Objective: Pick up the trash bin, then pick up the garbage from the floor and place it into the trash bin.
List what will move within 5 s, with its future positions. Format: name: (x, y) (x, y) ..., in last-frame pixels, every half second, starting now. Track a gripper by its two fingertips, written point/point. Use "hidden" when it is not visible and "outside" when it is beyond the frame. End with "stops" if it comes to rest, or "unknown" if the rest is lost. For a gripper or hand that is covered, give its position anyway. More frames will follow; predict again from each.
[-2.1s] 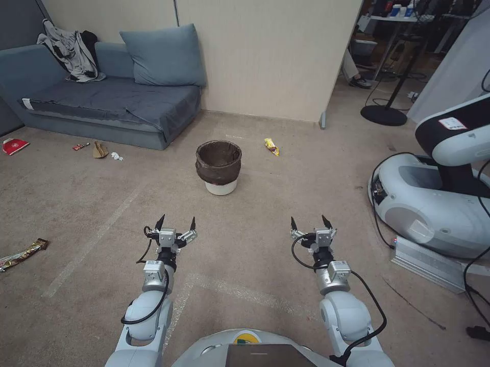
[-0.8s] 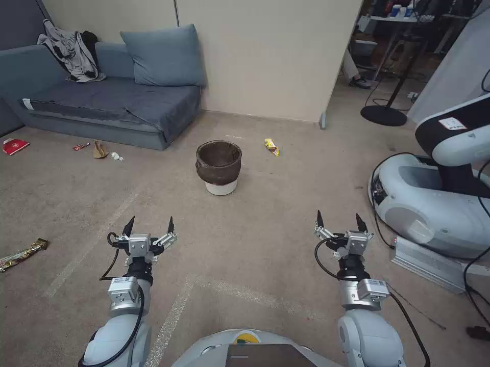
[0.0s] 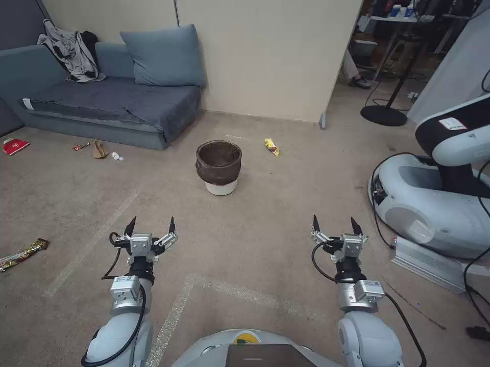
trash bin with dark liner: (219, 167) (219, 174) (219, 186) (216, 201) (215, 216) (214, 231) (214, 243) stops
yellow snack wrapper: (272, 147) (274, 152) (276, 160) (278, 169) (281, 178) (283, 186) (286, 193) stops
crumpled white tissue: (116, 156) (114, 161) (109, 170) (99, 181) (92, 190) (86, 200) (80, 208) stops
robot's left gripper: (137, 218)/(174, 217) (139, 218)/(175, 217) (139, 218)/(176, 217) (138, 218)/(175, 217) (139, 217)/(176, 217) (139, 217)/(176, 216) (144, 213)/(179, 213) (159, 214)/(189, 214) (172, 223)/(199, 222) (170, 227)/(197, 225) (169, 233)/(196, 231)

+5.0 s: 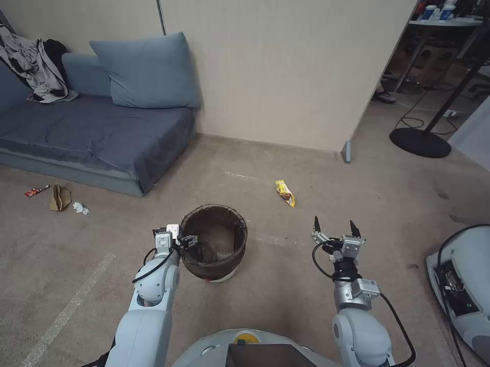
trash bin with dark liner: (214, 243) (212, 243) (212, 242) (208, 241) (204, 222) (201, 216) stops
yellow snack wrapper: (286, 193) (286, 193) (286, 193) (286, 193) (286, 193) (286, 193) (281, 193) (277, 192) (277, 198) (278, 207) (280, 217)
crumpled white tissue: (80, 208) (80, 208) (80, 208) (80, 208) (80, 208) (80, 208) (74, 212) (67, 215) (60, 224) (50, 237) (39, 250)
robot's left gripper: (169, 233)/(196, 231) (174, 234)/(192, 232) (184, 232)/(187, 232) (181, 225)/(182, 225) (170, 200)/(172, 200) (168, 199)/(169, 199) stops

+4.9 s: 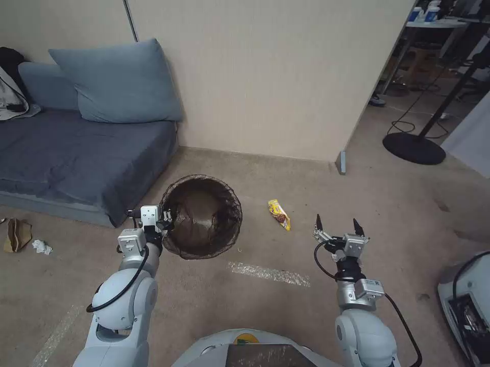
yellow snack wrapper: (279, 215) (282, 227) (285, 242) stops
crumpled white tissue: (42, 247) (28, 264) (14, 283) stops
robot's right gripper: (353, 220)/(318, 216) (352, 220)/(318, 215) (353, 220)/(319, 215) (333, 219)/(304, 218) (324, 223)/(300, 223) (318, 232)/(296, 234) (302, 232)/(282, 236) (296, 241)/(277, 245) (292, 243)/(274, 247) (288, 242)/(279, 244) (287, 244)/(286, 244)

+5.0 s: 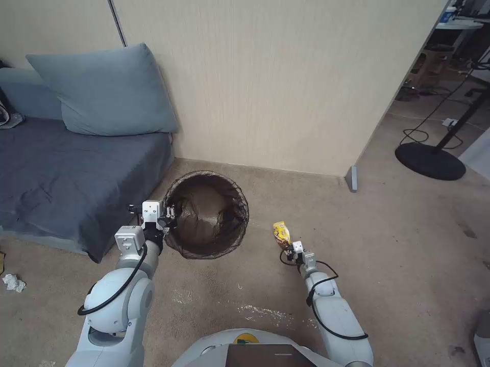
yellow snack wrapper: (283, 239) (285, 218) (286, 197) (265, 175) (223, 195) (202, 203) (207, 224) (210, 228) stops
robot's right gripper: (287, 244)/(286, 244) (292, 225)/(292, 225) (297, 206)/(297, 206) (276, 184)/(276, 184) (230, 205)/(230, 206) (207, 206)/(206, 207) (213, 201)/(197, 214) (215, 201)/(187, 224) (216, 202)/(187, 225) (235, 188)/(206, 210) (284, 175)/(252, 189)

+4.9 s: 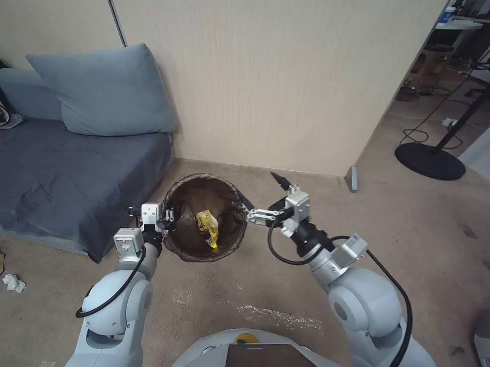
trash bin with dark liner: (204, 218) (202, 217) (200, 216) (200, 219) (199, 223) stops
crumpled white tissue: (14, 283) (14, 283) (14, 283) (15, 282) (21, 277) (46, 258) (96, 225) (143, 201) hidden hidden (276, 183)
robot's right gripper: (277, 176)/(245, 192) (334, 178)/(298, 183) (355, 205)/(317, 206) (369, 220)/(328, 217) (374, 220)/(332, 216) (372, 221)/(332, 218) (370, 222)/(330, 219) (367, 223)/(328, 220) (366, 224)/(327, 220) (369, 225)/(330, 220) (372, 224)/(332, 219)

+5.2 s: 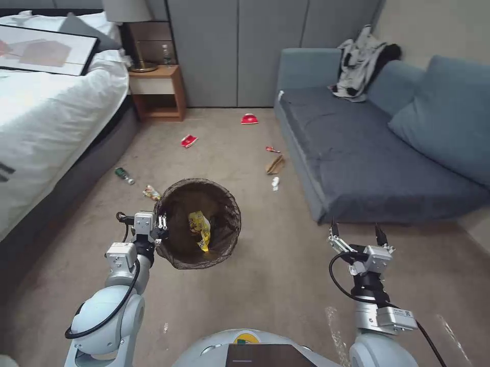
crumpled white tissue: (276, 183) (280, 195) (285, 207) (289, 219) (299, 255) (302, 271) stops
robot's left gripper: (164, 203)/(165, 203) (165, 203)/(166, 203) (168, 203)/(168, 203) (167, 203)/(168, 203) (168, 203)/(169, 203) (169, 202)/(170, 203) (169, 201)/(170, 201) (169, 200)/(170, 200) (170, 201)/(171, 201) (172, 203)/(173, 203) (174, 204)/(175, 204)
robot's right gripper: (375, 225)/(334, 218) (377, 225)/(337, 218) (376, 226)/(335, 219) (373, 227)/(333, 220) (373, 227)/(333, 220) (364, 222)/(325, 218) (327, 224)/(296, 227) (310, 239)/(285, 241) (307, 255)/(283, 255) (309, 268)/(286, 265) (310, 273)/(288, 269)

